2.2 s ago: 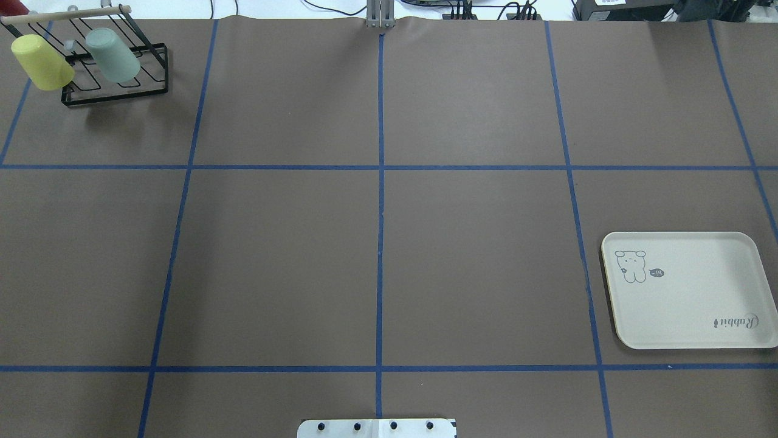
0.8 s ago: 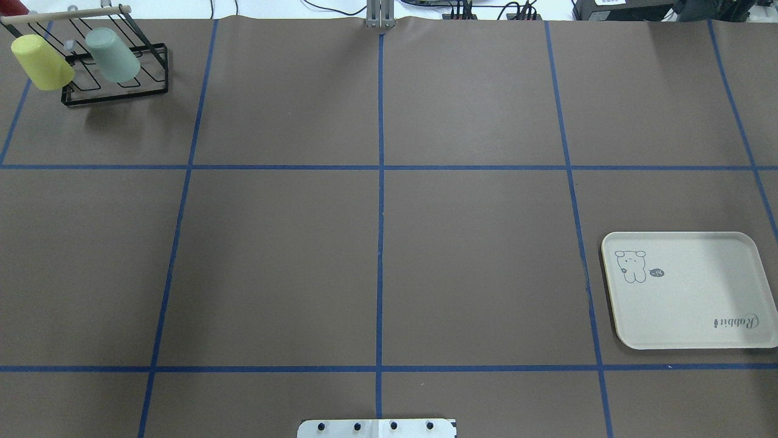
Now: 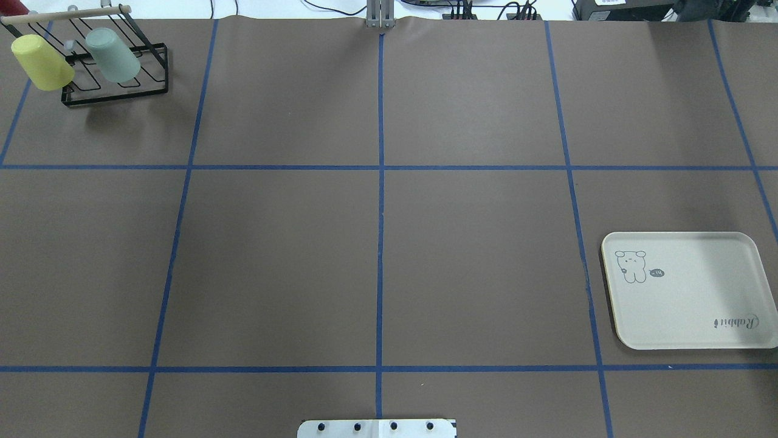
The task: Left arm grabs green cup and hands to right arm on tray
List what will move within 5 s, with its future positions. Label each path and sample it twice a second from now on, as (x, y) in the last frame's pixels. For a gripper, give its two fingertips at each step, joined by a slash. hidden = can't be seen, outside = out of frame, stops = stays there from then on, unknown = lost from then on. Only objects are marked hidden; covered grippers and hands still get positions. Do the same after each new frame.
robot's left gripper: outside outside/(57, 0) (65, 1)/(106, 19) (79, 25)/(119, 39) (81, 33)/(121, 46) (85, 38)/(125, 51) (83, 36)/(123, 50) (83, 33)/(121, 47) (88, 34)/(120, 46) (91, 37)/(123, 49) (93, 40)/(121, 50)

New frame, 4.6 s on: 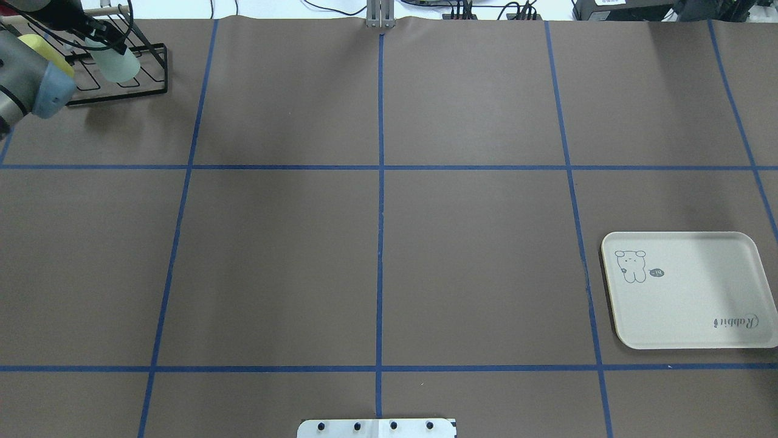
pale green cup: (113, 55) (106, 46) (99, 38) (84, 25) (78, 10) (109, 8) (175, 19) (231, 41) (278, 63) (326, 86) (375, 109)
robot's left gripper: (91, 38)/(123, 50) (95, 37)/(122, 48) (90, 25)/(119, 36) outside/(75, 7) outside outside (160, 13)/outside (216, 44)/(246, 24) (273, 80)/(302, 54) (313, 99)/(337, 64) (344, 118)/(367, 78)
robot's right gripper: outside outside outside outside outside outside (775, 63)/outside (685, 57)/(715, 80) (627, 59)/(646, 89) (602, 72)/(603, 107) (578, 105)/(560, 138)

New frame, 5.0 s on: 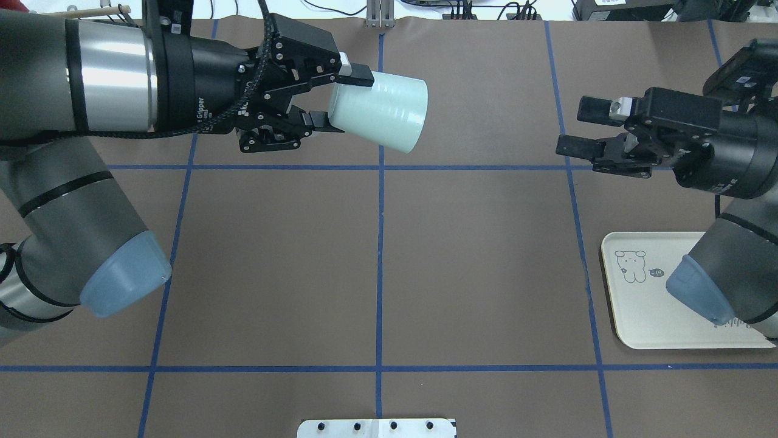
pale green cup: (379, 111) (392, 123) (400, 143) (391, 173) (400, 190) (406, 190) (405, 186) (406, 182) (410, 168) (390, 139) (402, 130)
robot's left gripper: (347, 120)/(370, 80) (363, 132)/(388, 91) (366, 150)/(392, 111) (356, 178)/(382, 140) (364, 195)/(390, 156) (369, 198)/(395, 160) (369, 199)/(396, 161) (370, 200)/(397, 163) (366, 202)/(397, 161) (348, 193)/(387, 152) (313, 182)/(350, 141)
robot's right gripper: (575, 109)/(556, 141) (530, 151)/(494, 181) (494, 157)/(458, 188) (486, 150)/(451, 182) (474, 136)/(442, 171) (454, 127)/(428, 164) (433, 120)/(414, 155) (428, 121)/(411, 152) (421, 126)/(412, 143) (417, 133)/(417, 134) (430, 123)/(430, 124)

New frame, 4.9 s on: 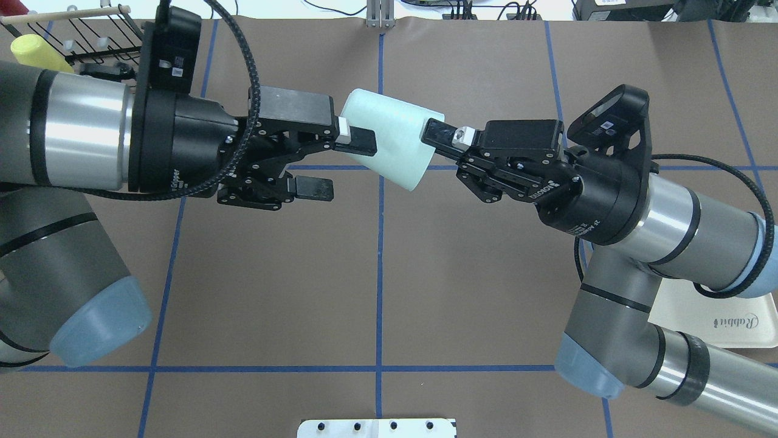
pale green cup: (393, 136) (445, 103) (497, 69) (555, 45) (627, 46) (683, 54) (702, 73) (707, 89) (715, 171) (720, 236) (704, 267)
robot's left gripper: (320, 184)/(357, 143) (297, 167)/(331, 126) (243, 140)/(276, 114) (186, 117)/(228, 107) (69, 115)/(115, 121) outside outside outside outside stops
robot's right gripper: (427, 127)/(426, 128) (441, 90)/(441, 91) (485, 43)/(486, 44) (567, 20)/(568, 21) (652, 14)/(653, 14) (685, 42)/(686, 42) (699, 64)/(700, 64) (704, 98)/(705, 98) (706, 175)/(707, 175) (706, 236)/(707, 236) (691, 272)/(692, 271)

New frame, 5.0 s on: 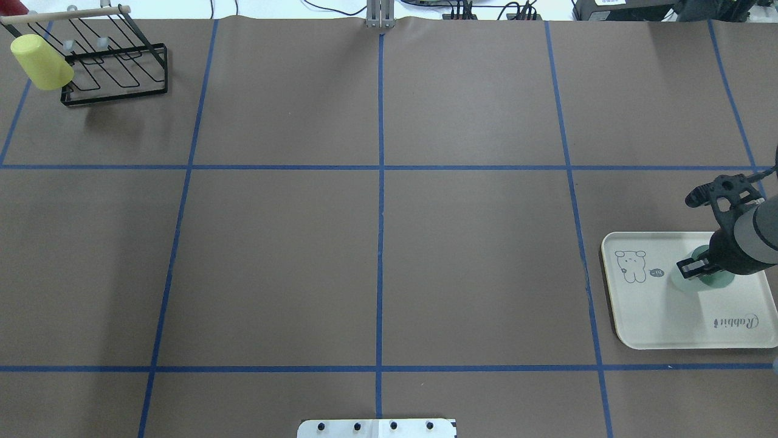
robot's right gripper: (690, 273)/(691, 273) (670, 278)/(694, 270) (674, 246)/(722, 232) (730, 205)/(777, 189) outside outside outside outside outside outside outside

